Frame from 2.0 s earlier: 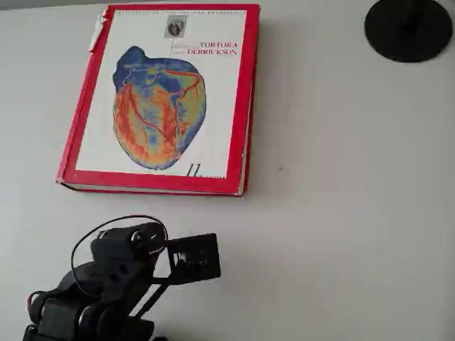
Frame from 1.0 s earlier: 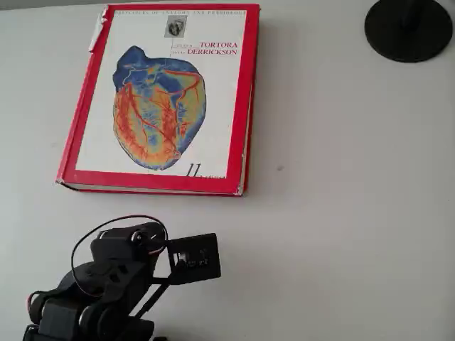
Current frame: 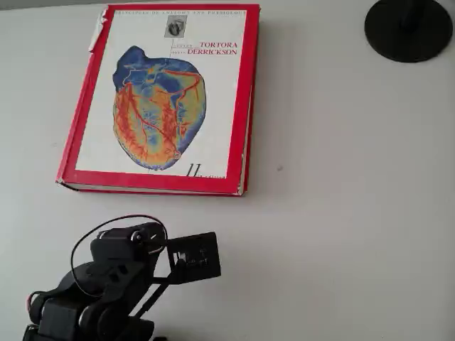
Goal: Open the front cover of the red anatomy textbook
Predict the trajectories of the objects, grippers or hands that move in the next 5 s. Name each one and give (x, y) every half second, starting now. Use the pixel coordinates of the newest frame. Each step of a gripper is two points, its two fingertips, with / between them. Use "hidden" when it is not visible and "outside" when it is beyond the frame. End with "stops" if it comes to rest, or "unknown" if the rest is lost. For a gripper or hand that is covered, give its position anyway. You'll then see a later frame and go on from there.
black robot gripper: (156, 229)/(160, 237) (156, 229)/(160, 237) (156, 229)/(160, 237) (156, 229)/(160, 237) (176, 187)/(187, 209) (196, 171)/(207, 199) (206, 170)/(214, 196) (210, 166)/(216, 193) (210, 164)/(214, 187) (184, 148)/(189, 168) (123, 116)/(131, 133)

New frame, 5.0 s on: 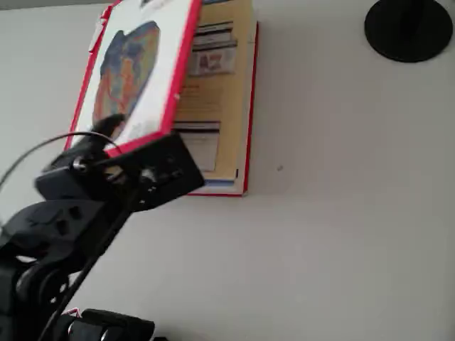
red anatomy textbook: (161, 96) (149, 95) (134, 95) (127, 95) (125, 97) stops
black robot gripper: (123, 116)/(131, 133) outside outside outside outside outside (70, 135)/(77, 148) (121, 201)/(127, 210) (124, 224)/(130, 233) (135, 235)/(139, 244) (139, 237)/(143, 246)

